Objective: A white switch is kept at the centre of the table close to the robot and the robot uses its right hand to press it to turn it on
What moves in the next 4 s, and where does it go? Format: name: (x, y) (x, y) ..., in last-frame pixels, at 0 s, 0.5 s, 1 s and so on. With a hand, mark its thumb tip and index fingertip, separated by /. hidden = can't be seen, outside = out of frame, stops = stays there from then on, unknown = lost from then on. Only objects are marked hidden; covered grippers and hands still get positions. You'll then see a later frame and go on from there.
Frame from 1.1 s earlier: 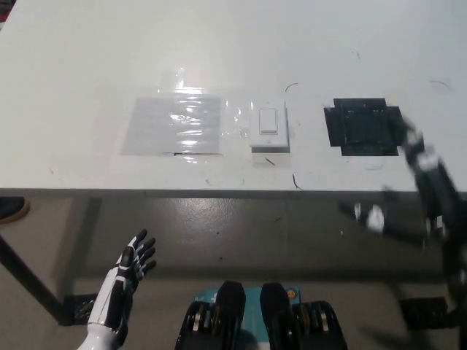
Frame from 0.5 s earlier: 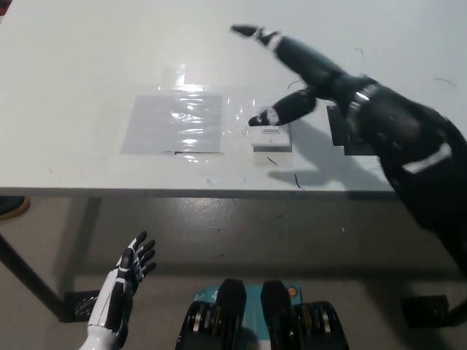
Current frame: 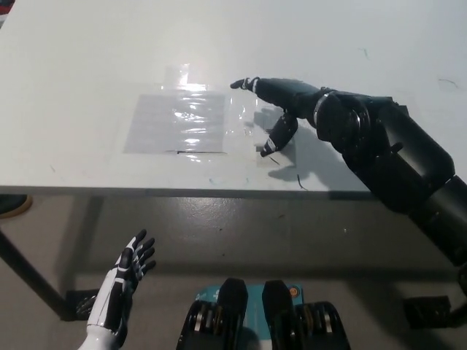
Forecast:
right robot hand: (262, 155)/(231, 86) (268, 170)/(234, 106) (278, 178)/(241, 116) (286, 181)/(250, 121) (286, 190)/(251, 131) (282, 190)/(246, 134) (293, 146)/(270, 64) (334, 204)/(338, 106) (357, 295)/(378, 210)

